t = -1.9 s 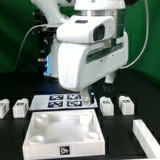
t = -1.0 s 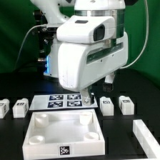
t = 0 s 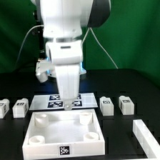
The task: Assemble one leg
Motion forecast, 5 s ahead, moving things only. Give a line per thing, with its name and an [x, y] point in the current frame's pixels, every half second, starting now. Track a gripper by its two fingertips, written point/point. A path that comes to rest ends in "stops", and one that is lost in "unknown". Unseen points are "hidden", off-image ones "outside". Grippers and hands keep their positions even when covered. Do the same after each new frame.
white square tabletop: [64, 134] [64, 134] [65, 133] [66, 132] [71, 134] [98, 143] [106, 147] stops
gripper: [68, 107]/[65, 97] [63, 121]/[62, 109] [62, 116]/[62, 114] [62, 116]/[62, 115] [63, 116]/[63, 115] [86, 121]/[86, 119] [98, 126]/[98, 125] [98, 129]/[97, 123] [99, 133]/[95, 119] [98, 133]/[95, 119] [98, 116]/[100, 105]

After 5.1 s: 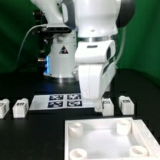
white table leg with tags: [126, 105] [126, 105] [126, 105] [126, 105] [126, 105] [126, 105] [126, 105] [127, 105] [128, 105] [128, 101] [128, 91]
gripper: [101, 110]/[106, 99] [113, 102]/[132, 95] [122, 99]/[146, 94] [120, 96]/[143, 92] [121, 94]/[145, 91] [121, 100]/[145, 97] [120, 104]/[142, 102] [122, 104]/[140, 103] [126, 104]/[136, 103] [126, 104]/[136, 103] [125, 91]/[136, 89]

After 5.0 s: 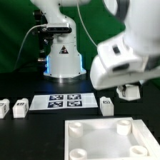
white table leg with tags: [128, 91] [126, 79] [126, 83] [131, 95] [137, 108] [142, 120] [142, 128] [141, 131] [140, 134] stops
gripper: [125, 91]/[136, 89] [119, 72]/[132, 70] [116, 72]/[131, 70] [111, 77]/[127, 76] [122, 91]/[137, 89] [131, 108]/[145, 105] [131, 117]/[144, 114] [129, 124]/[143, 120] [128, 125]/[145, 121] [121, 127]/[151, 120] [121, 128]/[151, 120]

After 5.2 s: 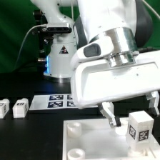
white table leg with tags: [140, 134] [140, 134] [140, 134] [140, 134] [139, 133] [135, 134] [135, 133] [140, 132] [139, 134] stops
gripper: [120, 126]/[150, 118] [127, 121]/[159, 111] [128, 131]/[159, 118] [131, 132]/[154, 123] [133, 131]/[148, 125] [127, 130]/[144, 129] [127, 127]/[140, 130] [142, 123]/[146, 129] [136, 122]/[151, 133] [130, 123]/outside [123, 127]/[159, 123]

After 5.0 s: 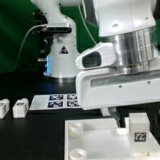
gripper: [123, 127]/[159, 123] [130, 126]/[148, 126] [139, 123]/[148, 128] [142, 123]/[151, 130] [128, 122]/[159, 128] [120, 125]/[157, 124] [128, 125]/[149, 124] [130, 124]/[144, 127] [134, 121]/[137, 127] [129, 120]/[145, 131] [124, 124]/[157, 128]

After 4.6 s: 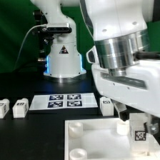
gripper: [127, 121]/[150, 131] [123, 125]/[158, 127] [128, 128]/[151, 126] [134, 125]/[148, 128] [137, 125]/[143, 132] [133, 124]/[150, 134] [123, 128]/[157, 133] [122, 131]/[157, 127] [131, 129]/[148, 130] [131, 126]/[139, 133] [130, 123]/[141, 136]

